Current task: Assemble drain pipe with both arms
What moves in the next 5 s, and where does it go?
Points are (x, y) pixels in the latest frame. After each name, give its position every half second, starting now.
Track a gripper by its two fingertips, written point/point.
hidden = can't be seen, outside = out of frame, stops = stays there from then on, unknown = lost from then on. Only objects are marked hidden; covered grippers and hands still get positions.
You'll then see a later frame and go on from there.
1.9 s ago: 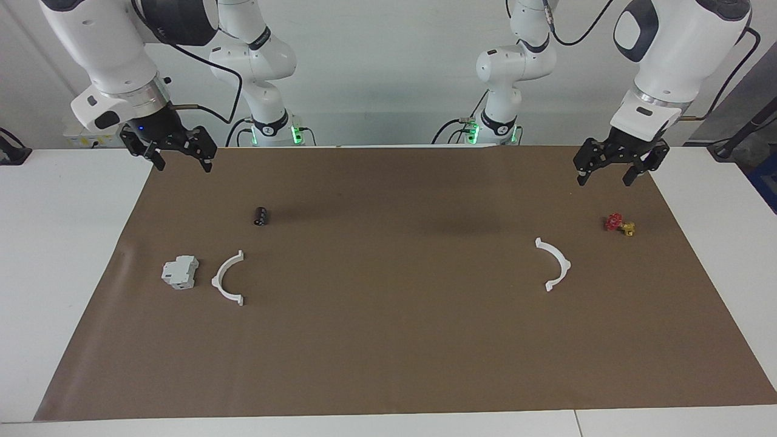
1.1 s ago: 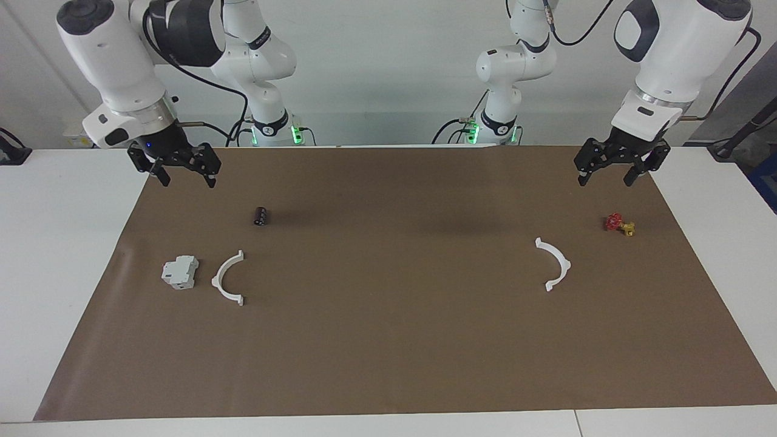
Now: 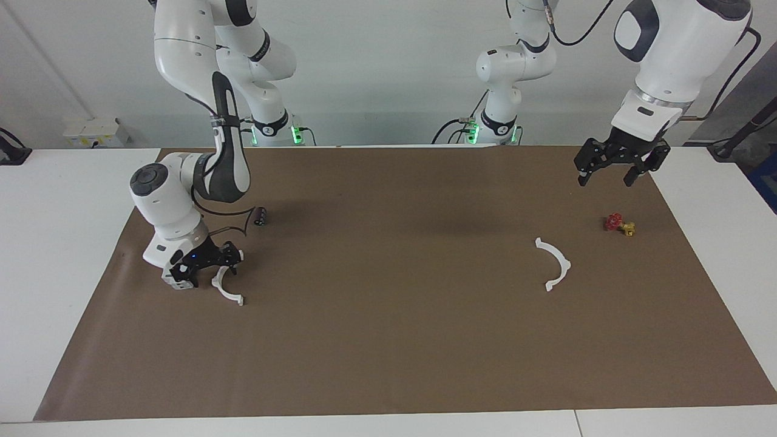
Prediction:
white half-ring pipe clamp: (227, 278) (227, 278) (232, 274) (287, 270) (348, 259) (378, 258) (383, 259) stops
robot's left gripper: (587, 181)/(630, 180) (587, 181)/(630, 180) (587, 181)/(630, 180) (587, 181)/(630, 180) (587, 181)/(630, 180) (587, 181)/(630, 180) (587, 181)/(630, 180) (587, 181)/(630, 180) (587, 188)/(629, 187) (575, 235)/(611, 232) (560, 260)/(588, 251)
robot's right gripper: (197, 284)/(232, 273) (201, 284)/(229, 275) (212, 284)/(220, 282) (269, 276)/(276, 275) (340, 256)/(347, 257) (367, 258)/(374, 258) (369, 258)/(376, 259) (370, 256)/(384, 257) (311, 256)/(347, 260) (208, 221)/(247, 226) (168, 195)/(206, 199)

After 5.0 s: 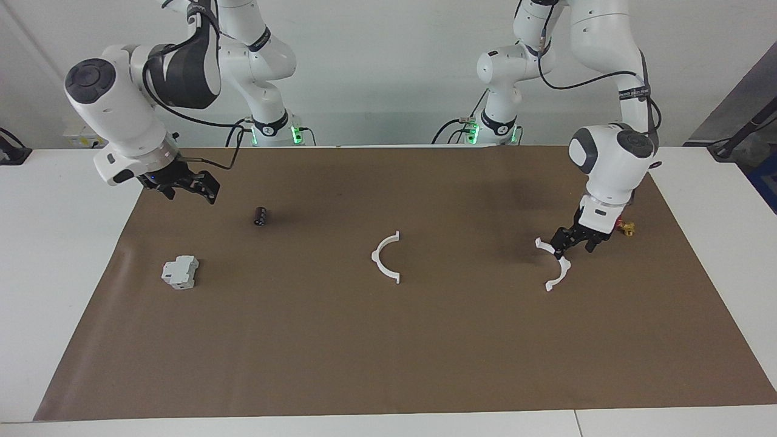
white half-ring pipe clamp: (555, 263) (555, 263) (555, 263) (535, 265) (489, 259) (429, 247) (423, 252) (418, 255) stops
robot's left gripper: (562, 258)/(591, 250) (553, 265)/(577, 254) (554, 265)/(573, 256) (561, 261)/(562, 260) (489, 253)/(491, 251) (430, 240)/(432, 239) (425, 247)/(427, 246) (422, 252)/(424, 251) stops
robot's right gripper: (172, 195)/(210, 200) (140, 179)/(181, 181) (139, 157)/(184, 159) (140, 159)/(185, 161) (142, 159)/(187, 160) stops

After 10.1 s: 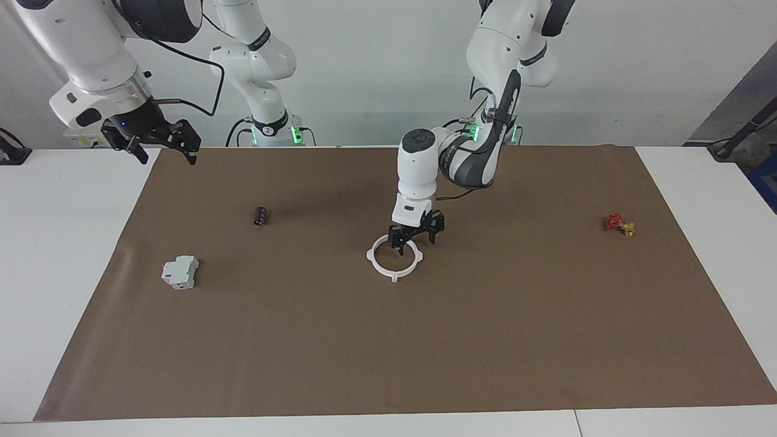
robot's left gripper: (402, 254)/(430, 244) (406, 255)/(434, 243) (460, 239)/(491, 225) (577, 185)/(616, 179) (612, 163)/(654, 160) (578, 171)/(623, 172) (563, 171)/(608, 174) (576, 168)/(621, 170) (593, 169)/(639, 168) stops

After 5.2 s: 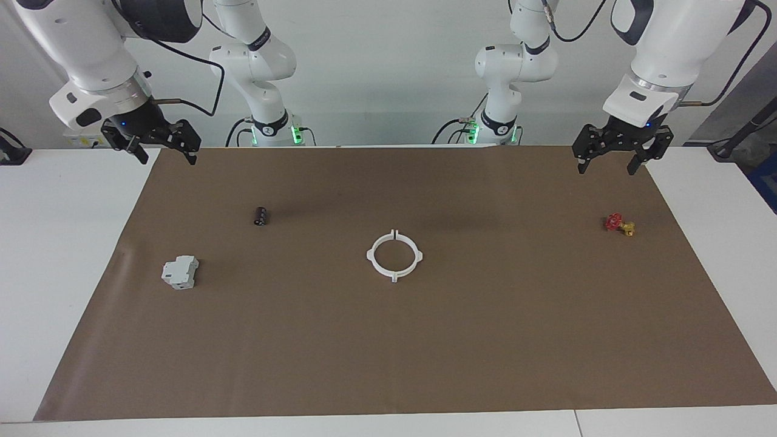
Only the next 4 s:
robot's left gripper: (587, 168)/(633, 168) (575, 163)/(620, 165) (568, 166)/(610, 169) (569, 167)/(612, 170) (583, 176)/(627, 177) (597, 177)/(639, 177) (595, 177)/(638, 177) (591, 178)/(634, 178) (583, 178)/(626, 178)

